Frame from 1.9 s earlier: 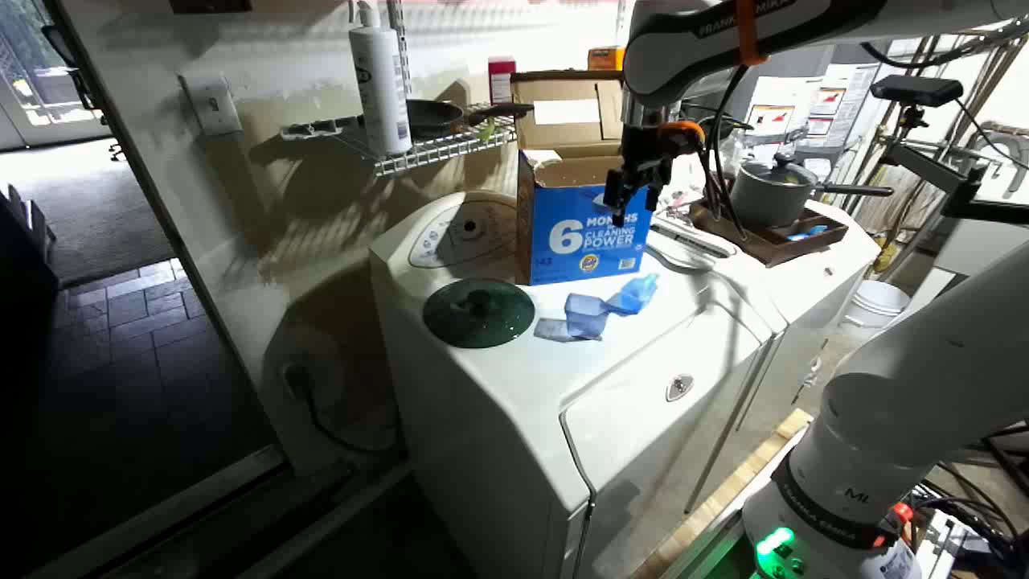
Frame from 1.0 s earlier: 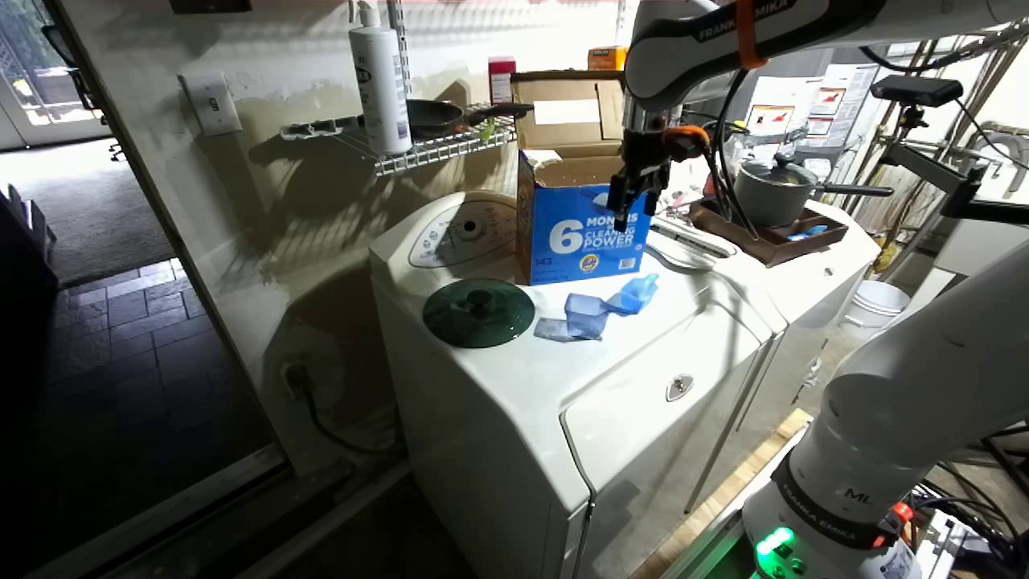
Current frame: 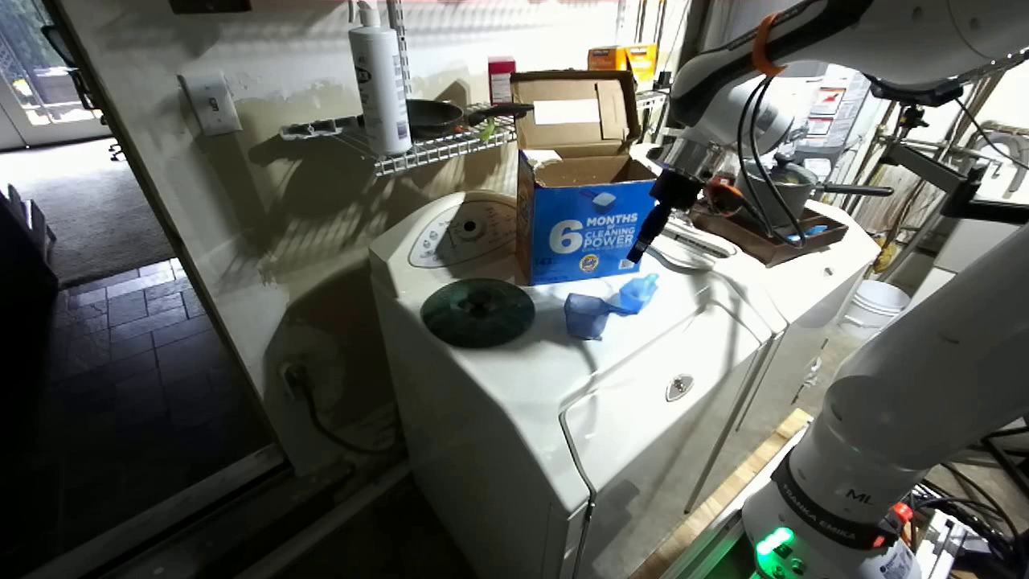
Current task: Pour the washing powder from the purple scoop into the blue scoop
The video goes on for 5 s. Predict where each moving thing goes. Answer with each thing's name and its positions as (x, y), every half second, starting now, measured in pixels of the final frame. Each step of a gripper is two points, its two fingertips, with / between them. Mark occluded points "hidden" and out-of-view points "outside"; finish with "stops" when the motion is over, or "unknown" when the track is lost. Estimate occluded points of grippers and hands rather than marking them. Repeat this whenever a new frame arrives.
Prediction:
gripper: (636, 259)/(633, 262) (632, 278)/(630, 268) (629, 284)/(619, 271) (635, 297)/(620, 286) (630, 306)/(616, 294) (626, 312)/(611, 300) (630, 314)/(618, 302) (629, 316)/(620, 307) stops

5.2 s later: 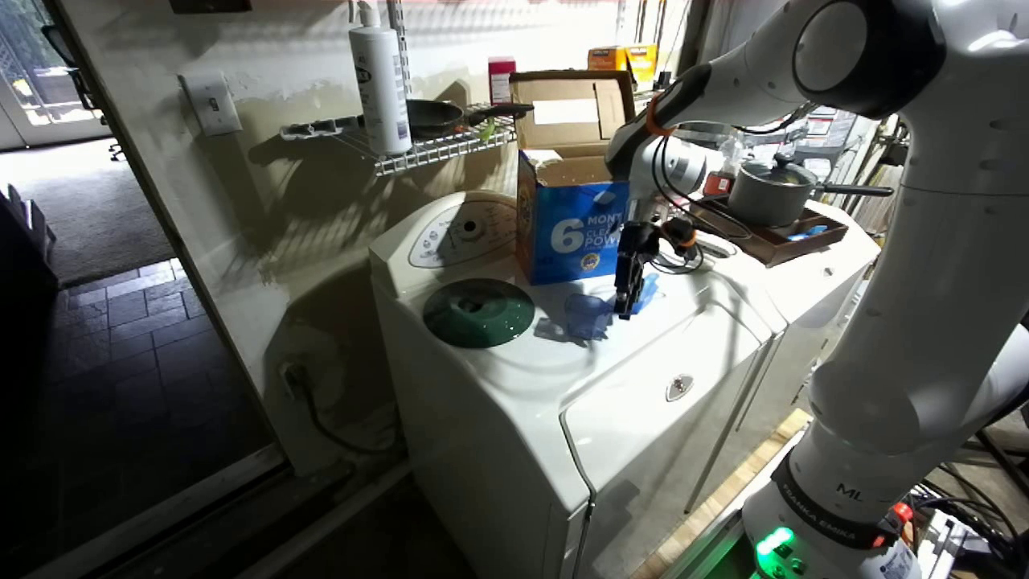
translucent purple scoop: (590, 315) (594, 311) (595, 310) (593, 308) (588, 302) (598, 293) (607, 284) (621, 276) (637, 269) (649, 267) (655, 267)
gripper: (627, 320)/(621, 315) (625, 320)/(624, 319) (625, 319)/(624, 318) (624, 318)/(624, 316) (622, 313)/(622, 312) (619, 296)/(619, 295) (636, 291)/(634, 291) (655, 286)/(652, 286) (669, 278)/(666, 279) (682, 277)/(677, 279) (690, 278)/(685, 281)

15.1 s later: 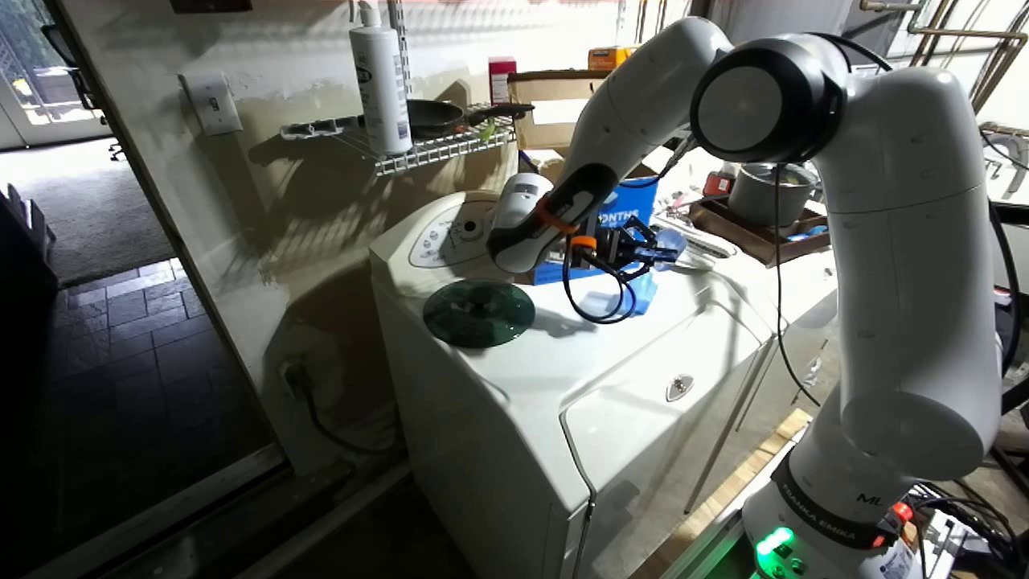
translucent purple scoop: (666, 246) (663, 245) (658, 243) (651, 245) (641, 250) (623, 257) (604, 261) (584, 265) (572, 267) (564, 269) (561, 271)
gripper: (675, 253)/(674, 259) (673, 253)/(672, 259) (666, 251)/(665, 257) (662, 253)/(660, 260) (650, 259)/(648, 264) (631, 269)/(628, 274) (621, 274)/(617, 279) (608, 278)/(604, 282) (597, 284)/(593, 287) (591, 284)/(588, 286) (591, 292)/(588, 294)

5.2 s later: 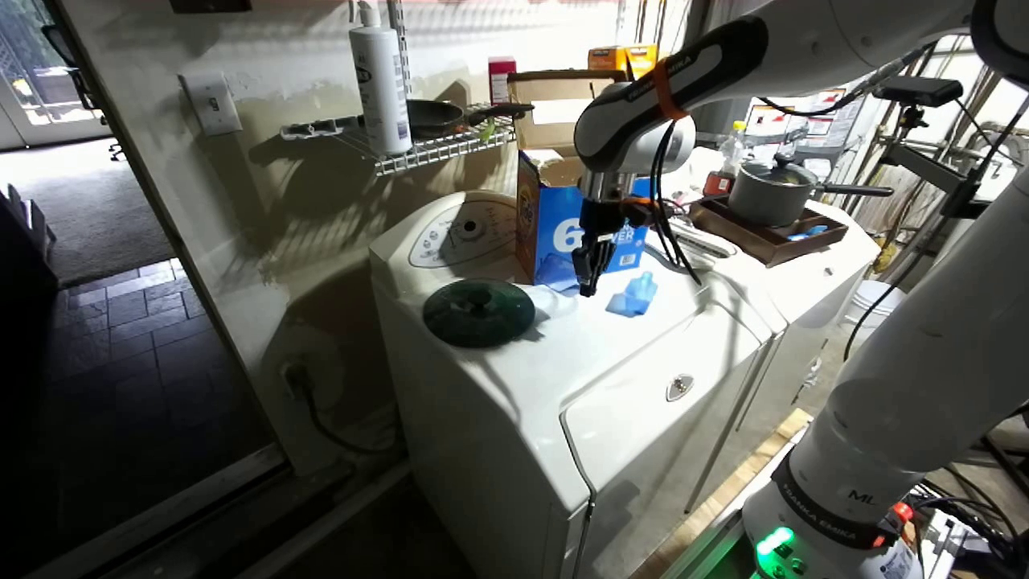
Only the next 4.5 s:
translucent purple scoop: (559, 272) (563, 275) (567, 279) (574, 279) (581, 282) (586, 289) (591, 299) (593, 307) stops
gripper: (590, 294)/(587, 295) (591, 297)/(588, 298) (591, 303)/(589, 303) (598, 301)/(595, 300) (604, 303)/(602, 301) (608, 308)/(606, 306) (612, 317)/(609, 314) (614, 326)/(611, 323) stops

